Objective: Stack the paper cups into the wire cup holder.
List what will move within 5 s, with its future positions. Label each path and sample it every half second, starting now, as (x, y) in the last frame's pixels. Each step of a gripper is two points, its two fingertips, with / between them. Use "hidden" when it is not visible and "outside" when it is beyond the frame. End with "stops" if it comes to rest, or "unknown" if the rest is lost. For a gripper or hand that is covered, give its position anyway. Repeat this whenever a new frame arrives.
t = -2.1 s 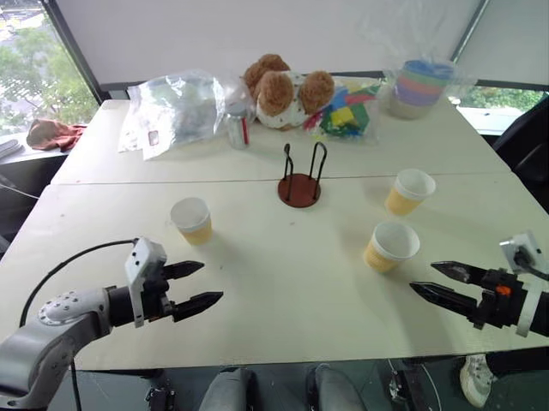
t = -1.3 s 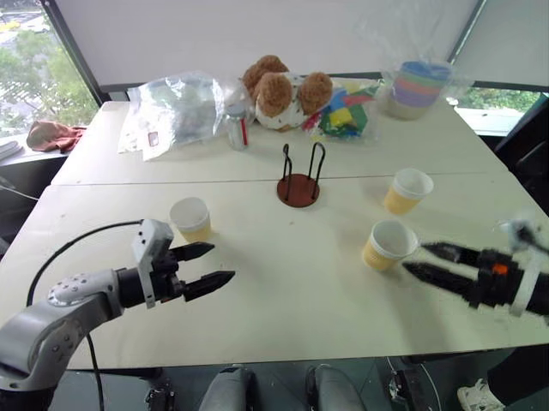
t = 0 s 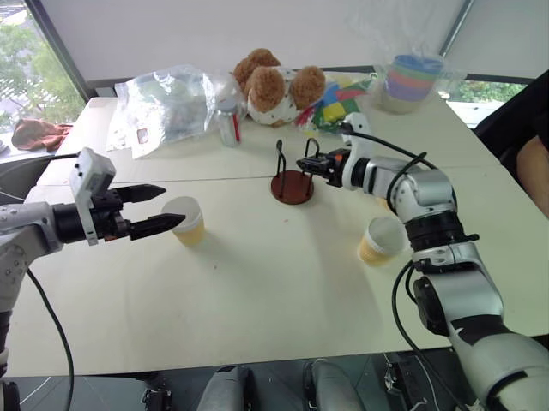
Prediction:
wire cup holder with wooden base: (295, 175) (281, 160) (281, 212) (285, 219) stops
yellow and white paper cup: (384, 241) (384, 241) (384, 241) (384, 241) (384, 241) (384, 241) (366, 191) (318, 148) (304, 168) (291, 189) (287, 212)
left gripper: (166, 190)/(186, 218) (169, 177)/(190, 205) (180, 175)/(198, 203) (193, 177)/(209, 206) (233, 199)/(238, 236) (237, 214)/(238, 256) (232, 213)/(234, 254) (223, 206)/(227, 246) (224, 209)/(230, 248) (225, 212)/(233, 249) (230, 208)/(237, 246)
right gripper: (305, 159)/(297, 163) (300, 143)/(294, 145) (293, 193)/(292, 199) (308, 202)/(300, 209) (385, 208)/(372, 237) (384, 237)/(377, 265) (366, 199)/(363, 214) (326, 152)/(323, 165) (313, 168)/(309, 181) (299, 181)/(300, 199) (305, 178)/(323, 215)

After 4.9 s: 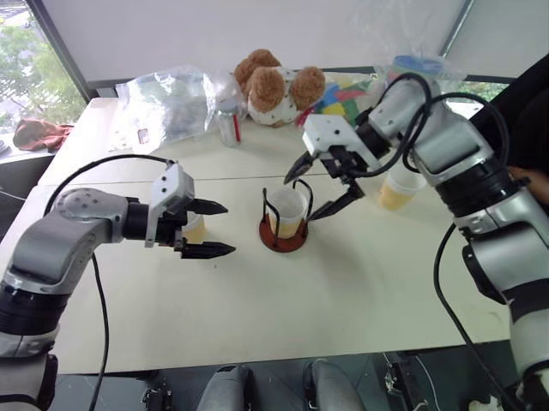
yellow and white paper cup: (401, 187) (401, 187) (401, 187) (388, 169) (320, 122) (294, 166) (291, 185) (288, 203) stops
left gripper: (228, 212)/(236, 249) (235, 194)/(240, 235) (229, 190)/(234, 231) (221, 189)/(227, 228) (219, 192)/(224, 231) (213, 195)/(220, 234) (212, 182)/(220, 222) (210, 170)/(220, 210) (187, 167)/(197, 207) (190, 192)/(193, 228) (192, 214)/(192, 232)
right gripper: (284, 182)/(308, 220) (388, 158)/(385, 195) (396, 176)/(392, 197) (387, 168)/(382, 178) (331, 124)/(327, 138) (305, 160)/(303, 177) (298, 146)/(303, 178) (291, 131)/(303, 179) (305, 132)/(312, 186) (313, 175)/(308, 219) (323, 201)/(309, 240)

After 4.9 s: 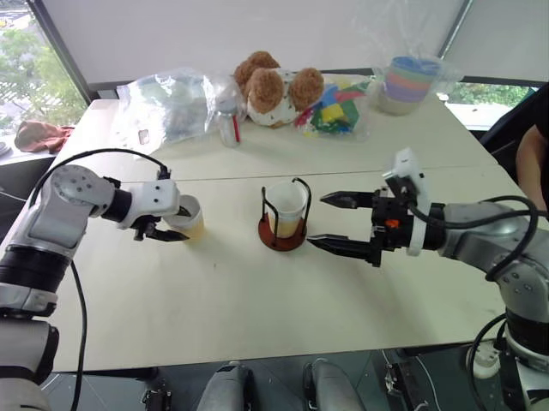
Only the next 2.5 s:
yellow and white paper cup: (184, 218) (204, 196) (267, 173) (292, 172) (294, 192) (295, 201)
left gripper: (191, 216)/(190, 238) (205, 205)/(208, 210) (263, 179)/(267, 191) (289, 175)/(286, 192) (299, 175)/(280, 206) (305, 172)/(281, 210)
right gripper: (320, 199)/(306, 239) (338, 206)/(321, 241) (370, 201)/(347, 234) (386, 199)/(359, 229) stops

